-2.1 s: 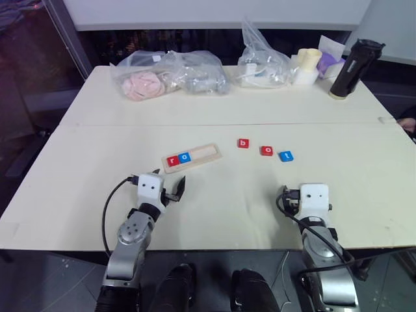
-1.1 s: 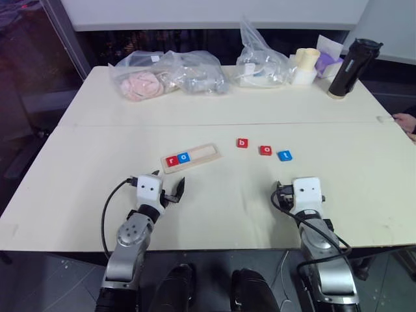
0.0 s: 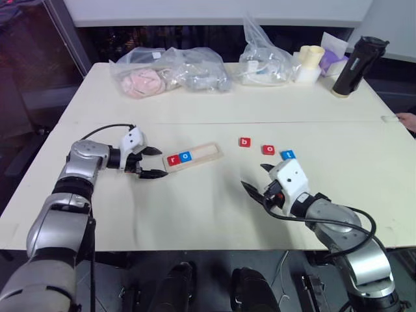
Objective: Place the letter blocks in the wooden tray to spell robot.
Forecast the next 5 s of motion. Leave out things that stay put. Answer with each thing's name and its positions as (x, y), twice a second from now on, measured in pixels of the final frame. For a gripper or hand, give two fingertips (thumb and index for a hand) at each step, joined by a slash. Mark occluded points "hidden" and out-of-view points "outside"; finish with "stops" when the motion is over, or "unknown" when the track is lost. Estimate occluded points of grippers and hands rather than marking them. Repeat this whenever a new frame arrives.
wooden tray: (193, 157) (193, 157) (194, 157) (194, 158) (206, 167) (222, 178) (233, 184) (238, 188) (239, 190) (236, 191) (233, 190)
red letter r block: (174, 160) (174, 160) (175, 160) (175, 160) (186, 167) (201, 176) (211, 181) (217, 186) (218, 188) (215, 189) (211, 189)
blue letter o block: (185, 157) (185, 156) (186, 157) (186, 157) (198, 165) (214, 175) (225, 181) (231, 186) (232, 188) (228, 188) (224, 188)
blue letter t block: (288, 155) (288, 155) (288, 156) (287, 156) (290, 157) (293, 158) (293, 158) (292, 158) (291, 157) (285, 155) (279, 152)
left gripper: (162, 153)/(168, 174) (168, 153)/(174, 174) (169, 154)/(176, 173) (171, 154)/(178, 172) (184, 160)/(187, 179) (200, 168)/(200, 189) (211, 173)/(210, 194) (216, 177)/(216, 200) (216, 179)/(217, 204) (206, 175)/(208, 201) (194, 162)/(199, 190)
right gripper: (240, 181)/(260, 164) (244, 183)/(265, 168) (246, 183)/(267, 168) (247, 184)/(269, 169) (249, 182)/(271, 167) (250, 179)/(272, 164) (251, 178)/(273, 164) (251, 177)/(273, 163) (250, 177)/(272, 163) (244, 168)/(263, 154) (230, 147)/(240, 134)
human hand: (396, 114)/(399, 120) (395, 115)/(397, 120) (396, 118)/(399, 123) (395, 120)/(399, 126) (399, 121)/(403, 127) (403, 123)/(408, 129) (405, 124)/(409, 130) (403, 124)/(408, 130) (401, 123)/(406, 129) (394, 119)/(401, 126) (386, 114)/(397, 123)

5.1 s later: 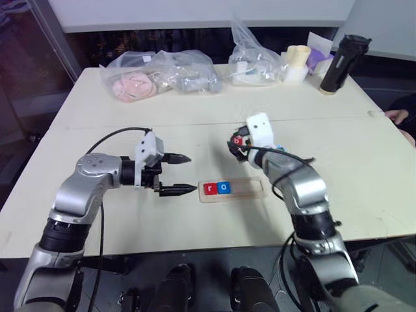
red letter b block: (237, 140) (236, 141) (234, 140) (252, 156) (283, 181) (288, 189) (291, 191) (290, 191) (278, 191) (250, 190) (243, 186)
left gripper: (192, 160)/(198, 188) (190, 156)/(200, 183) (188, 153)/(201, 178) (191, 155)/(202, 180) (194, 163)/(203, 189) (196, 163)/(204, 190) stops
right gripper: (228, 142)/(235, 130) (225, 141)/(235, 132) (225, 140)/(239, 136) (245, 157)/(258, 153) (276, 185)/(289, 179) (285, 198)/(293, 184) (294, 210)/(294, 183) (291, 204)/(291, 183) (279, 198)/(279, 184) (252, 197)/(251, 183) (244, 192)/(244, 178)
human hand: (385, 113)/(396, 123) (385, 113)/(396, 124) (382, 111)/(394, 123) (382, 111)/(393, 121) (384, 112)/(392, 120) (385, 112)/(394, 121) (387, 112)/(395, 121) (390, 114)/(398, 122) (392, 115)/(401, 122) stops

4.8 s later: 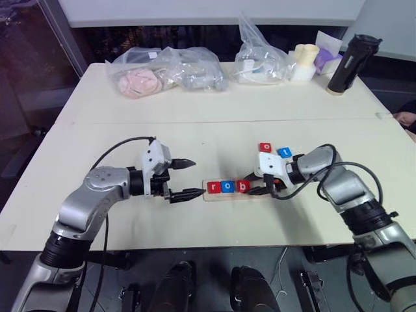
blue letter o block: (228, 187) (228, 187) (227, 187) (227, 187) (227, 187) (226, 187) (224, 187) (223, 186) (222, 186) (220, 186) (218, 185)
red letter b block: (243, 186) (243, 185) (242, 185) (241, 185) (241, 185) (239, 185) (237, 186) (235, 186) (234, 185) (232, 185) (230, 185)
red letter o block: (265, 148) (265, 148) (265, 148) (265, 148) (265, 148) (264, 148) (264, 148) (264, 147) (263, 147) (259, 146) (256, 146)
right gripper: (244, 193)/(244, 179) (244, 193)/(243, 176) (244, 198)/(242, 170) (250, 188)/(250, 161) (250, 183)/(252, 158) (248, 182)/(251, 156) (250, 174)/(254, 148) (253, 147)/(267, 131) (253, 137)/(272, 132) (251, 142)/(267, 136) (249, 147)/(262, 141)
human hand: (393, 116)/(402, 123) (393, 116)/(402, 123) (393, 115)/(401, 123) (392, 114)/(400, 123) (392, 115)/(400, 123) (391, 114)/(400, 123) (392, 115)/(402, 126) (392, 116)/(403, 128) (392, 116)/(403, 129) (387, 112)/(398, 125) (383, 108)/(393, 121)

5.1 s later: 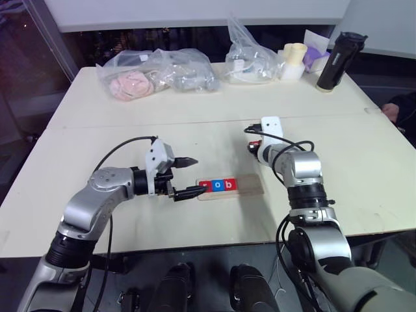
red letter o block: (255, 146) (266, 141) (286, 186) (290, 187) (291, 189) (292, 189) (285, 184) (274, 175) (253, 183) stops
right gripper: (249, 148)/(261, 142) (261, 144)/(274, 138) (280, 189)/(292, 182) (282, 189)/(294, 181) (276, 189)/(287, 171) (283, 199)/(292, 175) (282, 195)/(287, 174) (272, 183)/(275, 170) (254, 190)/(254, 176) (250, 196)/(250, 174) (255, 188)/(252, 160)
human hand: (382, 107)/(392, 120) (387, 111)/(397, 122) (385, 111)/(394, 121) (387, 111)/(396, 122) (389, 112)/(398, 123) (389, 113)/(399, 123) (391, 114)/(401, 124) (393, 116)/(404, 125) (394, 116)/(404, 125) (389, 111)/(397, 119) (390, 111)/(398, 120)

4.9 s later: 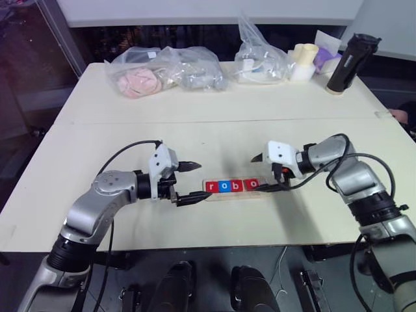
wooden tray: (237, 189) (236, 189) (233, 189) stops
red letter b block: (237, 186) (236, 186) (234, 186) (232, 186) stops
red letter o block: (252, 185) (252, 185) (246, 185) (244, 184) stops
blue letter t block: hidden hidden hidden hidden hidden (285, 150) (280, 148) (288, 163) (292, 183) (287, 185) (282, 187)
right gripper: (254, 189)/(250, 161) (259, 183)/(261, 157) (253, 183)/(254, 157) (259, 174)/(265, 154) (268, 163)/(279, 150) (276, 151)/(292, 146) (268, 149)/(285, 145) (280, 164)/(294, 160) (283, 183)/(298, 180) (281, 189)/(296, 177) (278, 196)/(294, 177)
human hand: (389, 110)/(397, 119) (395, 117)/(403, 125) (394, 116)/(402, 125) (392, 116)/(401, 124) (390, 115)/(398, 123) (387, 114)/(395, 122) (385, 114)/(394, 122) (391, 116)/(398, 123) (388, 114)/(396, 123) stops

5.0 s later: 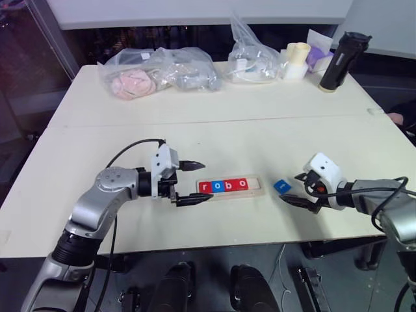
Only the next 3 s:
blue letter t block: (282, 187) (287, 189) (285, 185) (263, 184) (261, 185) (259, 183) (257, 183)
right gripper: (278, 196)/(294, 177) (274, 197)/(291, 181) (280, 190)/(290, 178) (262, 191)/(262, 176) (261, 192)/(259, 177) (259, 190)/(257, 175) (258, 190)/(255, 175)
human hand: (387, 114)/(396, 123) (396, 118)/(404, 127) stops

